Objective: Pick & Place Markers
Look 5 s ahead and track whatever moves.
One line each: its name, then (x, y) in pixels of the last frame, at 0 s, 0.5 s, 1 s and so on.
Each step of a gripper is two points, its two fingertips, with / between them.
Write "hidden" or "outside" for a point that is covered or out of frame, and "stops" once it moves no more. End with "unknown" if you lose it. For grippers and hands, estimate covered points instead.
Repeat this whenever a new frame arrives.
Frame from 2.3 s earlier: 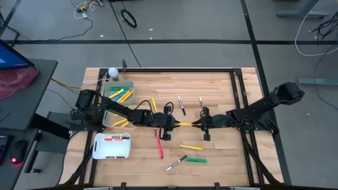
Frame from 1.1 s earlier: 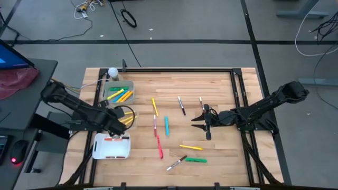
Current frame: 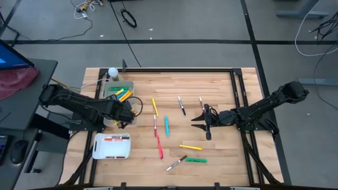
brown-capped marker: (202, 105) (202, 105) (202, 105) (202, 106) (202, 106) (202, 106) (201, 107) (197, 111) (192, 116) (188, 121) (183, 123)
robot's left gripper: (120, 107)/(122, 113) (150, 108)/(152, 114) (165, 113)/(166, 120) (170, 116)/(172, 122) (170, 115)/(172, 121) (170, 115)/(172, 121) (170, 115)/(172, 121) (174, 116)/(175, 123) (182, 114)/(182, 124) (182, 118)/(182, 122) (180, 123)/(180, 125)
robot's right gripper: (191, 125)/(191, 121) (191, 125)/(191, 121) (191, 124)/(191, 120) (199, 112)/(203, 105) (203, 115)/(207, 109) (208, 114)/(210, 111) (208, 112)/(209, 112) (196, 117)/(196, 116) (191, 121)/(191, 120) (190, 122)/(190, 121) (189, 125)/(189, 121)

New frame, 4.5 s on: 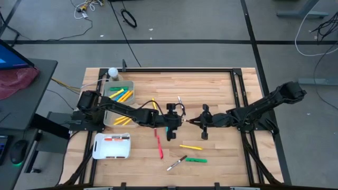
brown-capped marker: (188, 121) (183, 123) hidden hidden hidden hidden (118, 141) stops
robot's left gripper: (182, 118)/(182, 122) (180, 123)/(180, 125) (132, 140)/(133, 142) (112, 146)/(113, 148) (115, 143)/(115, 145) (115, 134)/(118, 141) (146, 112)/(151, 118) (157, 100)/(164, 105) (152, 101)/(158, 103) (155, 101)/(158, 102) (174, 102)/(175, 103)
robot's right gripper: (190, 122)/(190, 121) (189, 125)/(189, 121) (188, 126)/(188, 120) (187, 123)/(187, 118) (187, 123)/(187, 118) (186, 118)/(187, 113) stops

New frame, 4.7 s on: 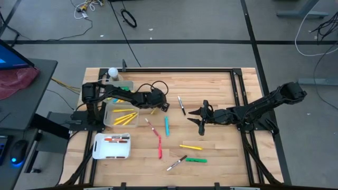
thin yellow highlighter: (156, 107) hidden hidden (125, 116) (125, 116) (125, 116) hidden (125, 116) stops
robot's left gripper: (160, 101)/(161, 102) (170, 110)/(170, 112) (126, 112)/(127, 114) (130, 112)/(131, 114) (129, 110)/(131, 115) (149, 110)/(151, 116) (158, 122)/(157, 129) (167, 124)/(166, 130) (171, 123)/(168, 132) (172, 123)/(169, 131) (177, 123)/(175, 127)

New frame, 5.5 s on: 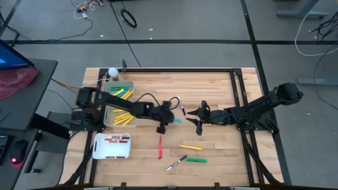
blue highlighter: (172, 119) hidden hidden (124, 94) stops
green highlighter: (196, 160) (196, 160) (196, 160) (196, 160) (196, 160) (196, 160) (196, 160) (196, 160) (195, 159) (195, 160) (196, 145)
robot's left gripper: (174, 118)/(173, 121) (131, 88)/(132, 90) (121, 88)/(122, 90) (125, 90)/(125, 92) (124, 88)/(126, 94) (129, 83)/(131, 86) (164, 104)/(165, 107) (181, 122)/(182, 125) (183, 123)/(184, 126) (183, 123)/(184, 126) (186, 127)/(186, 130)
robot's right gripper: (186, 118)/(187, 113) (185, 118)/(186, 113) (185, 118)/(186, 113) (185, 118)/(186, 114) (185, 118)/(186, 114) (185, 118)/(187, 114) (189, 134)/(188, 127) (209, 164)/(205, 156) (204, 163)/(201, 155) (203, 160)/(202, 157) (210, 160)/(209, 158)

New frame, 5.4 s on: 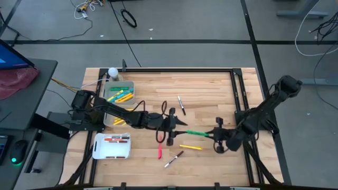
green highlighter: (197, 133) (192, 128) (190, 129) (189, 129) (146, 104) (131, 93) (122, 90) (119, 91) stops
robot's left gripper: (188, 125)/(187, 132) (187, 125)/(187, 135) (187, 127)/(187, 131) (186, 129)/(186, 132) (147, 103)/(148, 105) (114, 90)/(116, 92) (114, 93)/(115, 94) (115, 92)/(118, 95) (115, 84)/(119, 90) (151, 94)/(155, 99) (168, 118)/(169, 124)
robot's right gripper: (205, 136)/(205, 135) (198, 131)/(198, 129) (198, 131)/(198, 130) (198, 133)/(198, 128) (197, 132)/(198, 126) (196, 128)/(197, 123) (196, 127)/(197, 122) (196, 127)/(197, 122) (196, 127)/(197, 122) (194, 123)/(195, 119) (193, 124)/(194, 119)

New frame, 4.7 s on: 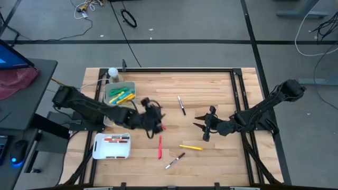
red-capped marker: (158, 121) hidden hidden (161, 122) (163, 128) (165, 131) hidden hidden (114, 155) stops
robot's left gripper: (162, 107)/(165, 113) (168, 124)/(169, 130) (163, 122)/(160, 128) (162, 121)/(161, 124) (171, 119)/(171, 120) (147, 135)/(147, 137) (110, 141)/(110, 142) (111, 142)/(111, 144) (119, 139)/(119, 145) (146, 123)/(149, 129) (169, 121)/(171, 127)
robot's right gripper: (194, 123)/(195, 118) (193, 124)/(194, 119) (193, 123)/(194, 118) (192, 123)/(194, 118) (192, 123)/(194, 118) (192, 123)/(193, 118) (192, 122)/(193, 117) (191, 121)/(193, 116) (191, 121)/(193, 116) (191, 122)/(192, 117) (196, 150)/(194, 142)

